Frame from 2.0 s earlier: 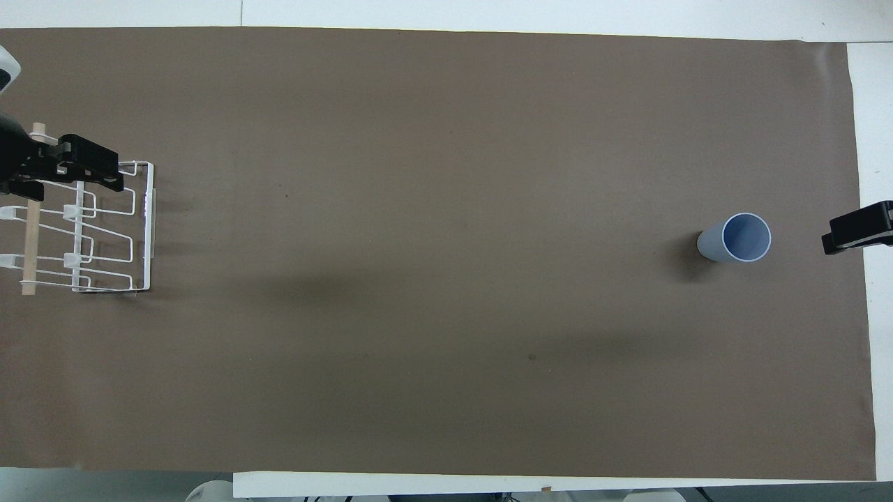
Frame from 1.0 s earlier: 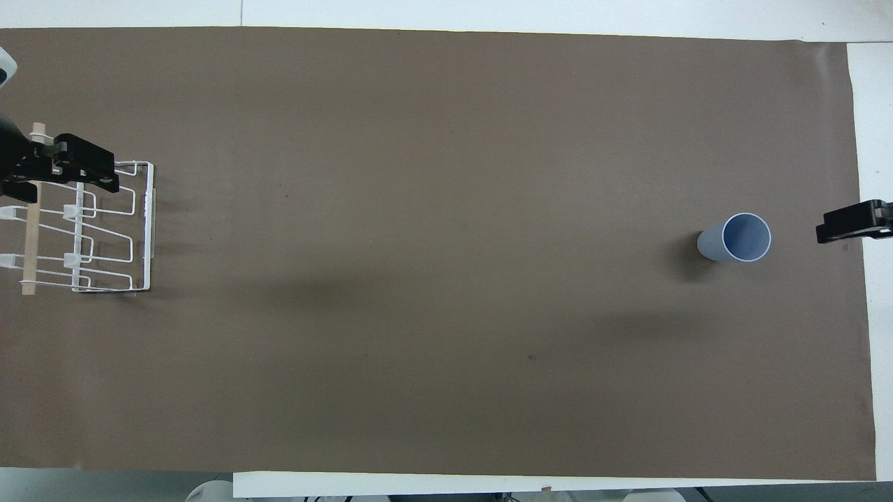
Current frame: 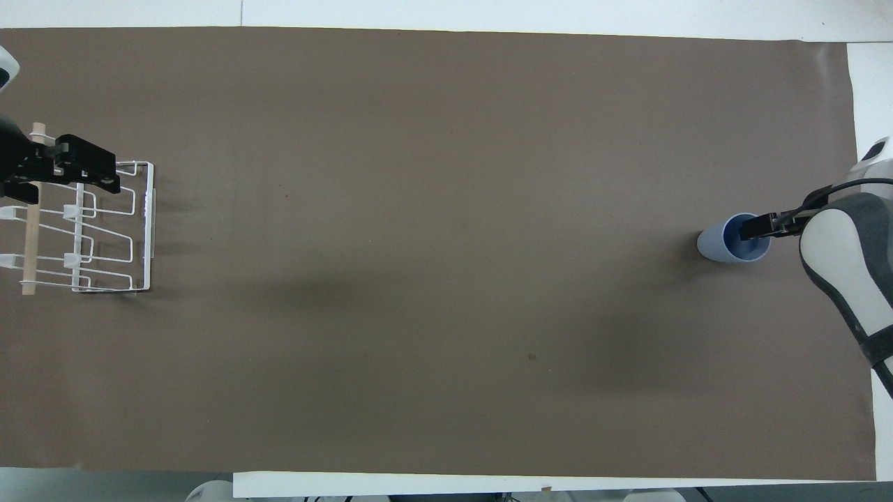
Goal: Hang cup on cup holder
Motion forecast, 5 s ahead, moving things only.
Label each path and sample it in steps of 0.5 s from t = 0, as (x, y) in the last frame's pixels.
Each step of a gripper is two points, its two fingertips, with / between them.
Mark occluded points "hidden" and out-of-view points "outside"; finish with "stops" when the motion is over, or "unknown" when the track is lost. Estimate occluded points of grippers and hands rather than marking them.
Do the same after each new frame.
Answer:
blue plastic cup: (734, 238) (734, 238) (690, 234) (602, 224) (493, 205) (398, 210) (356, 224) (346, 233) stops
robot's left gripper: (112, 184)/(35, 195) (112, 184)/(35, 195) (111, 187)/(35, 200) (124, 174)/(58, 212) (212, 162)/(177, 229) (292, 168)/(282, 246) (342, 166)/(337, 241) (350, 201)/(343, 271) (348, 205)/(341, 276) (363, 202)/(355, 275) (370, 206)/(364, 269)
robot's right gripper: (790, 228)/(741, 233) (762, 234)/(743, 237) (747, 230)/(745, 230) (622, 223)/(621, 223) (517, 210)/(516, 210) (424, 221)/(423, 220) (385, 236)/(384, 235) (366, 246)/(364, 245) stops

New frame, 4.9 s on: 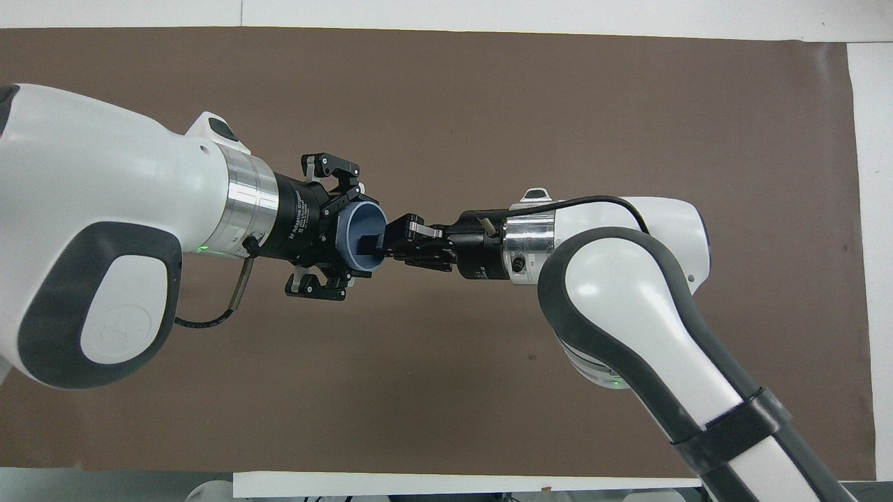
blue plastic cup: (349, 233) (333, 233) (290, 221) hidden (47, 149) (42, 144) (46, 150) hidden hidden hidden (100, 177)
robot's left gripper: (370, 206)/(364, 269) (366, 213)/(359, 275) (302, 194)/(296, 254) (167, 183)/(150, 234) (78, 148)/(60, 195) (55, 132)/(41, 180) (61, 145)/(47, 191) (77, 139)/(61, 191) (65, 133)/(58, 191) (18, 141)/outside (47, 156)/outside
robot's right gripper: (367, 247)/(365, 246) (371, 244)/(364, 239) (463, 195)/(435, 165) (622, 179)/(578, 171) (803, 168)/(735, 174) outside/(815, 214) outside/(814, 232) stops

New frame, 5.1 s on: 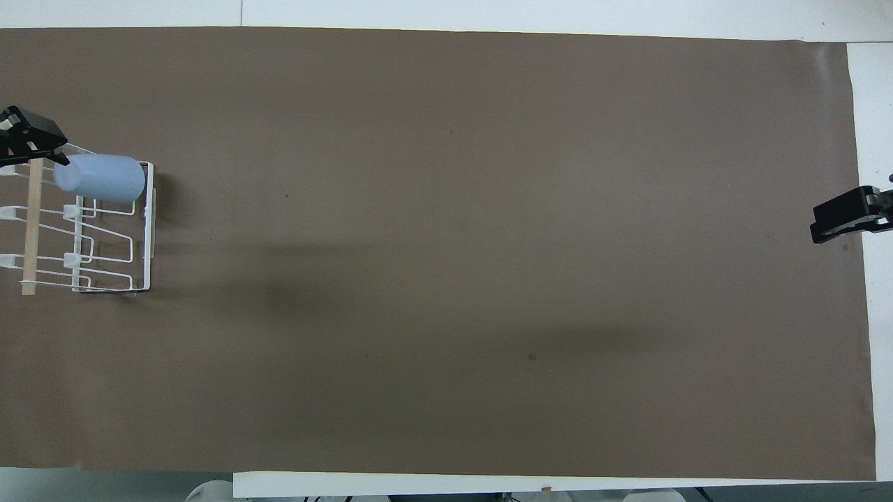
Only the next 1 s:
robot's left gripper: (58, 159)/outside (93, 191)/(17, 196) (137, 195)/(63, 194)

